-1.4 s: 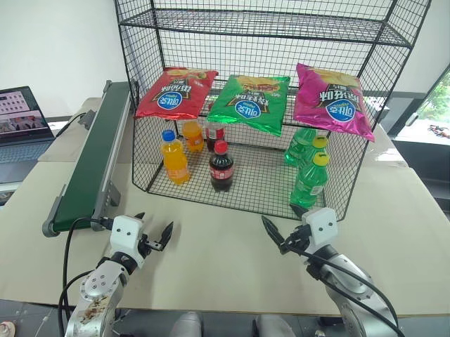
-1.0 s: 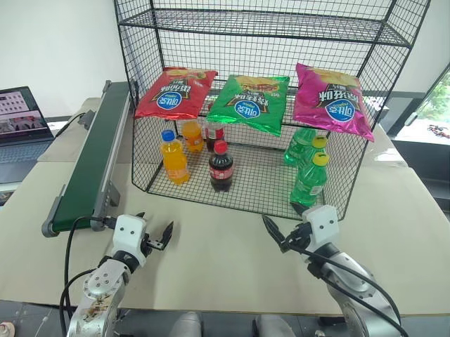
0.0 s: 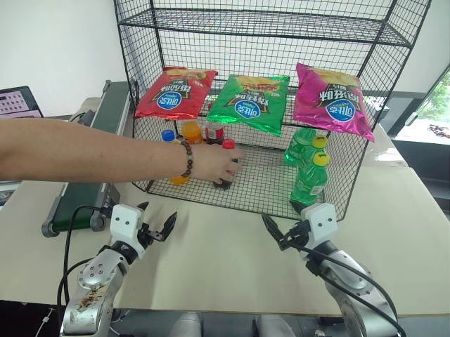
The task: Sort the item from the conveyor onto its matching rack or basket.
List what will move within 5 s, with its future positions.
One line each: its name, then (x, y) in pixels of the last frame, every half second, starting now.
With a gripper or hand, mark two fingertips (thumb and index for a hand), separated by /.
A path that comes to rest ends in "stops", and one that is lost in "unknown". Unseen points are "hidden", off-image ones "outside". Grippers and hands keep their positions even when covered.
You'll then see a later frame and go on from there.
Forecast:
cola bottle with red cap: (226, 166) (111, 79) (103, 69) (100, 81) (93, 94) (85, 112) (74, 132) (59, 160) (49, 182) (121, 178) (207, 164)
left gripper: (149, 202)/(176, 212) (148, 203)/(177, 214) (148, 204)/(176, 214) (89, 190)/(126, 193) (39, 185)/(79, 179) (23, 185)/(64, 178) (20, 184)/(61, 177) (27, 180)/(66, 176) (34, 181)/(70, 176) (109, 174)/(143, 177) (199, 160)/(224, 165)
right gripper: (262, 213)/(290, 200) (262, 213)/(289, 201) (261, 213)/(288, 201) (241, 196)/(262, 176) (210, 186)/(222, 154) (194, 185)/(201, 148) (192, 185)/(199, 147) (193, 184)/(200, 147) (193, 183)/(201, 146) (226, 201)/(242, 174) (243, 191)/(269, 176)
human hand: (224, 147)/(245, 154) (105, 58)/(120, 62) (98, 49)/(116, 48) outside outside outside outside outside outside outside outside

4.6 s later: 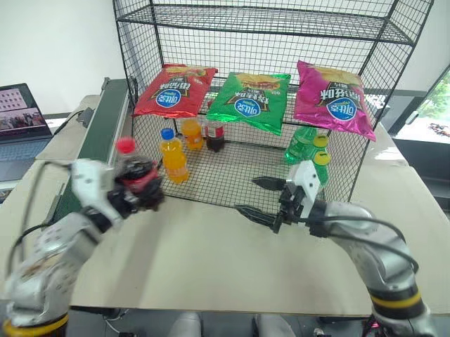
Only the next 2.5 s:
cola bottle with red cap: (139, 176) (211, 164) (227, 164) stops
left gripper: (128, 173)/(162, 177) (203, 160)/(228, 166) (215, 160)/(242, 169) (206, 158)/(231, 171) (176, 173)/(199, 187) (152, 195)/(178, 205)
right gripper: (234, 206)/(252, 180) (243, 189)/(270, 175) (245, 182)/(274, 170) (246, 183)/(274, 171) (250, 197)/(278, 185) (255, 212)/(282, 199)

